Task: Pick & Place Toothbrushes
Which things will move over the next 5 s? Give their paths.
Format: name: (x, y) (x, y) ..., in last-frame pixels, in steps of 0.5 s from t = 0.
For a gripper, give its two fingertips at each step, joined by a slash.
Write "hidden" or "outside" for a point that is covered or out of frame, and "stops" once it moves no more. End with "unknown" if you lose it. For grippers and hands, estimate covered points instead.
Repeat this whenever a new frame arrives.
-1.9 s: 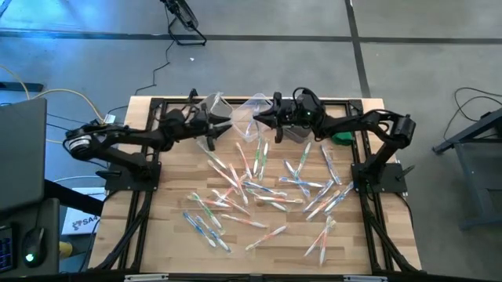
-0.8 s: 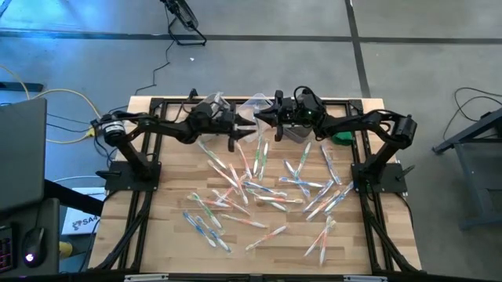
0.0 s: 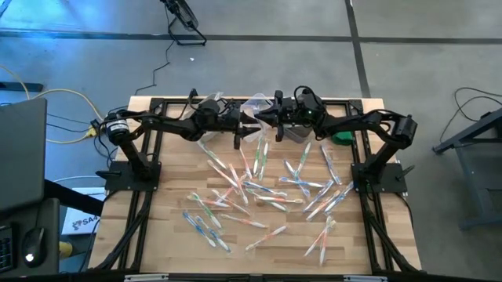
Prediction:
blue wrapped toothbrush: (259, 120) (258, 121) (258, 121) (258, 121) (258, 122) (258, 122) (252, 112) (247, 105) (247, 107) (249, 112) (249, 115)
robot's left gripper: (261, 123)/(261, 129) (261, 123)/(261, 129) (264, 124)/(265, 130) (265, 125)/(265, 130) (265, 127)/(265, 129) (264, 129)/(264, 130) (260, 120)/(260, 121) (249, 107)/(250, 108) (249, 111)/(250, 112) (250, 116)/(251, 117) (252, 119)/(253, 120)
robot's right gripper: (255, 115)/(255, 115) (255, 116)/(255, 116) (254, 117)/(254, 117) (254, 117)/(254, 117) (254, 118)/(254, 117) (255, 124)/(254, 119) (274, 115)/(273, 106) (275, 121)/(276, 113) (272, 126)/(273, 118) stops

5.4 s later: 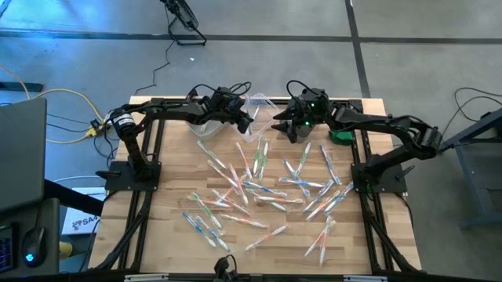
robot's left gripper: (250, 117)/(254, 120) (253, 109)/(257, 114) (255, 109)/(258, 114) (257, 113)/(258, 113) (257, 115)/(257, 115) (245, 116)/(245, 116) (232, 117)/(232, 117) (220, 121)/(220, 121) (214, 122)/(214, 122) stops
robot's right gripper: (272, 126)/(273, 118) (272, 126)/(273, 118) (272, 126)/(273, 118) (272, 125)/(273, 118) (273, 125)/(274, 121) (275, 124)/(275, 123) (291, 121)/(291, 121) (292, 128)/(292, 128) (292, 134)/(292, 134) (297, 146)/(297, 146) (302, 148)/(302, 148)

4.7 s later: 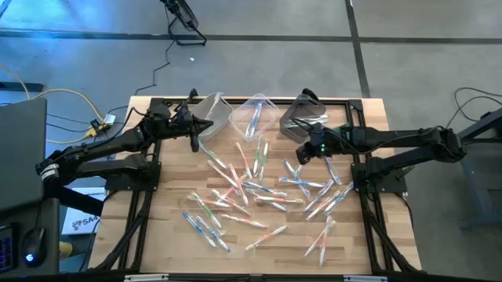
robot's right gripper: (299, 149)/(299, 149) (301, 150)/(301, 150) (301, 154)/(301, 154) (303, 162)/(303, 162) (301, 164)/(305, 164) (299, 161)/(306, 161) (300, 165)/(306, 165) (305, 169)/(306, 169) (304, 170)/(304, 170) (301, 169)/(302, 169) (297, 173)/(297, 173)

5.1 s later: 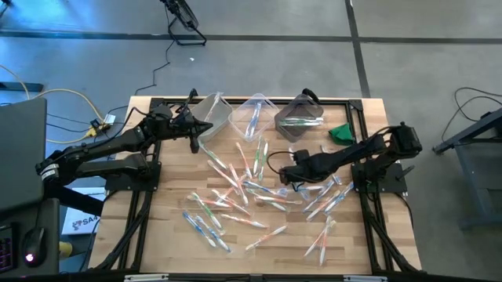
green wrapped toothbrush: (293, 164) (290, 154) (279, 158) (271, 153) (270, 130) (279, 107) (290, 99) (296, 99) (295, 102) stops
robot's left gripper: (213, 125)/(213, 125) (213, 125)/(213, 125) (213, 125)/(213, 125) (213, 125)/(213, 125) (213, 124)/(213, 124) (208, 108)/(208, 108) (208, 111)/(208, 111) stops
robot's right gripper: (295, 172)/(295, 172) (292, 165)/(292, 165) (285, 169)/(285, 169) (277, 167)/(277, 167) (275, 142)/(275, 142) (281, 117)/(281, 117) (298, 114)/(299, 114) (297, 112)/(297, 112) (295, 114)/(295, 114) stops

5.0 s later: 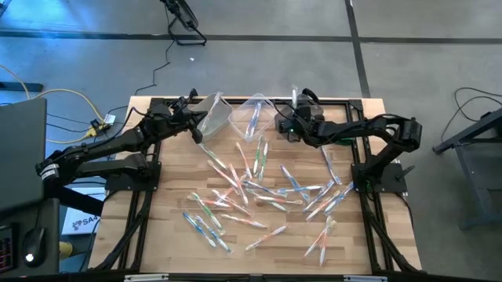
green wrapped toothbrush: (295, 105) (294, 110) (296, 115) stops
robot's left gripper: (208, 112)/(208, 112) (208, 112)/(208, 112) (208, 112)/(208, 112) (208, 112)/(208, 112) (208, 112)/(208, 112) (207, 116)/(207, 116) (208, 122)/(208, 122) (209, 130)/(209, 130) (212, 140)/(212, 140) (215, 144)/(215, 144) (215, 148)/(215, 148)
robot's right gripper: (294, 117)/(294, 117) (294, 121)/(294, 121) (294, 125)/(299, 124) (293, 117)/(297, 116) (284, 127)/(285, 127) (278, 122)/(278, 122) (286, 116)/(286, 115) stops

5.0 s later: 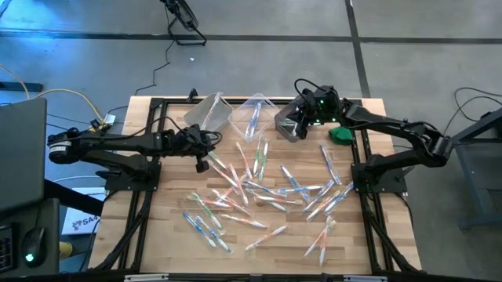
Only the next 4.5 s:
orange wrapped toothbrush: (223, 174) (223, 174) (223, 174) (223, 174) (223, 174) (223, 175) (223, 175) (220, 175) (217, 175) (218, 161)
robot's left gripper: (215, 148)/(215, 148) (219, 147)/(219, 151) (220, 145)/(220, 151) (225, 146)/(225, 152) (217, 161)/(216, 167) (211, 162)/(210, 167) (211, 165)/(210, 171) (205, 173)/(205, 174) (197, 175)/(197, 176) (200, 162)/(200, 162)

